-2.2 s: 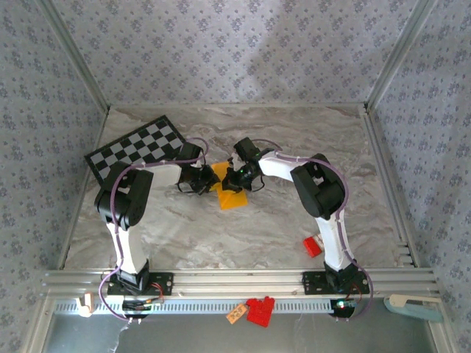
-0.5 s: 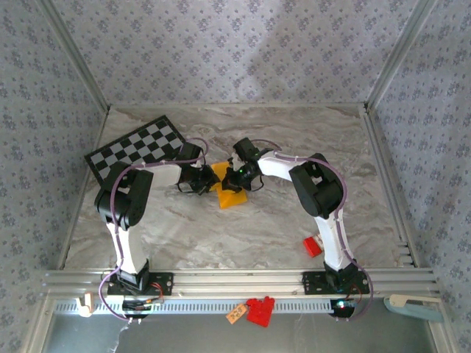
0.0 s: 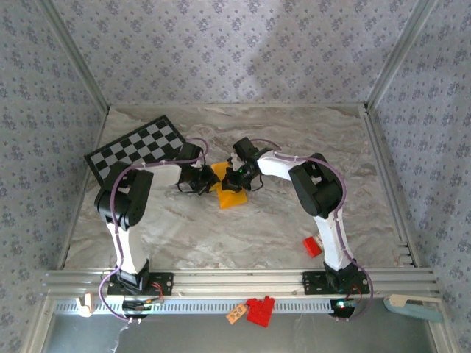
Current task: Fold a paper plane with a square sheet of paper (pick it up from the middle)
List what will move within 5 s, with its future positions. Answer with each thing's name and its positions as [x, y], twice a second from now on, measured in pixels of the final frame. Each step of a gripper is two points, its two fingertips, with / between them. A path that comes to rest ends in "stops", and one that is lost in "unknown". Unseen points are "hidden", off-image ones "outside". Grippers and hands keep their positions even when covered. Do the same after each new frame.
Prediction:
robot's left gripper: [218, 187]/[219, 185] [218, 187]/[219, 185] [218, 187]/[219, 185] [208, 183]/[211, 180] [202, 185]/[205, 182] [215, 188]/[216, 187] [219, 185]/[219, 185] [218, 189]/[218, 189] [217, 189]/[218, 189] [217, 189]/[218, 189] [223, 188]/[225, 187]

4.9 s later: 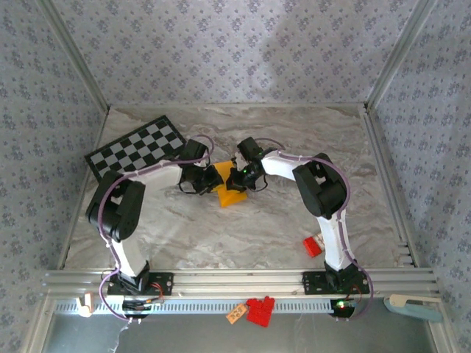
robot's left gripper: [220, 187]/[222, 186] [224, 198]/[225, 197] [225, 202]/[225, 201] stops
robot's right gripper: [229, 191]/[229, 191] [229, 191]/[229, 191] [229, 191]/[229, 191] [229, 191]/[229, 191] [229, 191]/[229, 191] [229, 191]/[229, 191] [230, 188]/[230, 188] [228, 191]/[229, 191] [230, 194]/[230, 194] [243, 176]/[243, 176] [243, 171]/[243, 171]

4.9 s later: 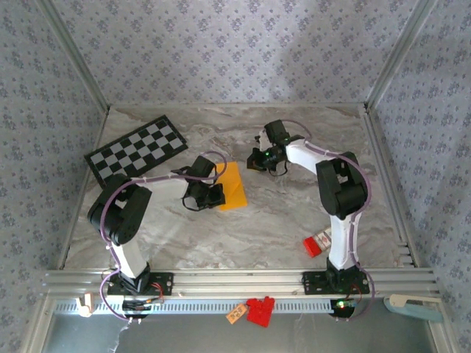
robot's left gripper: [223, 204]/[223, 204] [223, 203]/[223, 203] [225, 187]/[229, 184] [224, 193]/[225, 193] [223, 196]/[223, 196] [223, 196]/[223, 196] [223, 196]/[223, 196] [226, 183]/[230, 180] [225, 185]/[227, 183] stops
robot's right gripper: [248, 168]/[248, 168] [232, 187]/[233, 187] [236, 184]/[236, 184] [238, 181]/[238, 181] [234, 182]/[234, 182] [233, 189]/[233, 189] [255, 174]/[255, 174] [244, 169]/[250, 173] [239, 176]/[246, 181] [237, 182]/[244, 188] [234, 179]/[239, 184]

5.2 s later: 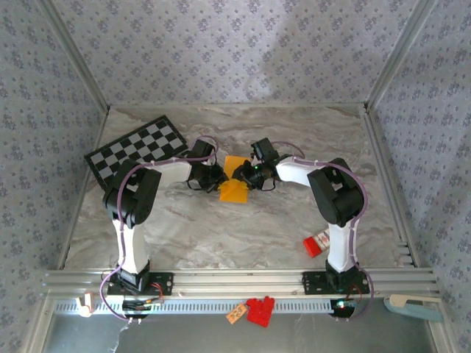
orange sheet of paper: [235, 179] [235, 179] [235, 179] [232, 168] [228, 154] [225, 144] [225, 144] [221, 151] [197, 165] [205, 179] [205, 180]
robot's left gripper: [225, 185]/[227, 183] [225, 185]/[227, 183] [225, 185]/[227, 183] [218, 184]/[223, 179] [208, 170]/[217, 155] [220, 158]/[223, 145] [221, 152]/[222, 148] [216, 159]/[217, 158] [194, 166]/[196, 165] [206, 182]/[212, 183] [200, 176]/[214, 167]
robot's right gripper: [234, 180]/[239, 184] [236, 183]/[241, 186] [235, 180]/[237, 183] [239, 180]/[239, 180] [234, 150]/[235, 150] [230, 141]/[230, 141] [231, 139]/[232, 141] [249, 143]/[254, 149] [271, 148]/[280, 153] [276, 159]/[285, 165] [253, 161]/[263, 165]

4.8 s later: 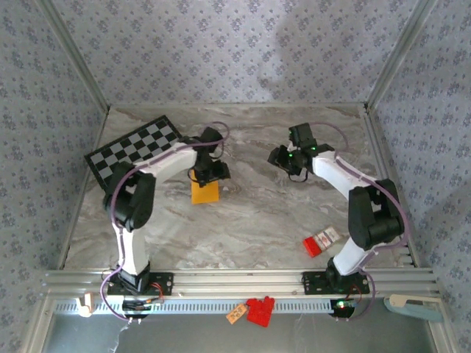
orange sheet of paper: [205, 180] [205, 180] [210, 182] [222, 184] [224, 184] stops
robot's left gripper: [211, 184]/[225, 179] [172, 183]/[186, 169] [172, 190]/[184, 175] [196, 200]/[205, 190] [206, 203]/[213, 196] [209, 205]/[217, 197] [214, 197]/[219, 191] [214, 191]/[217, 188] [215, 189]/[216, 189] stops
robot's right gripper: [271, 161]/[280, 166] [212, 172]/[221, 173] [209, 182]/[218, 182] [226, 185]/[234, 186] [226, 185]/[234, 186] [226, 185]/[234, 186] [226, 184]/[234, 186] [227, 184]/[235, 186] [226, 182]/[235, 184] [227, 179]/[241, 172] [218, 202]/[229, 190]

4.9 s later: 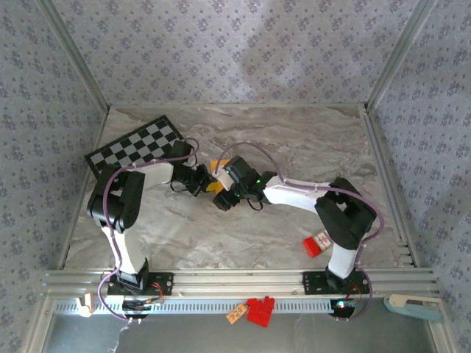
robot's left gripper: [216, 186]/[217, 186] [216, 186]/[217, 186] [217, 187]/[217, 187] [211, 187]/[214, 183] [212, 171]/[217, 164] [216, 181]/[220, 178] [215, 183]/[217, 182] [216, 183]/[217, 182] [216, 183]/[217, 182] [216, 182]/[217, 181] [213, 178]/[215, 177]
robot's right gripper: [218, 200]/[229, 187] [221, 198]/[229, 189] [221, 195]/[227, 188] [222, 194]/[222, 194] [220, 196]/[220, 196] [219, 198]/[219, 197] [223, 197]/[224, 197] [224, 191]/[225, 191] [225, 195]/[225, 194] stops

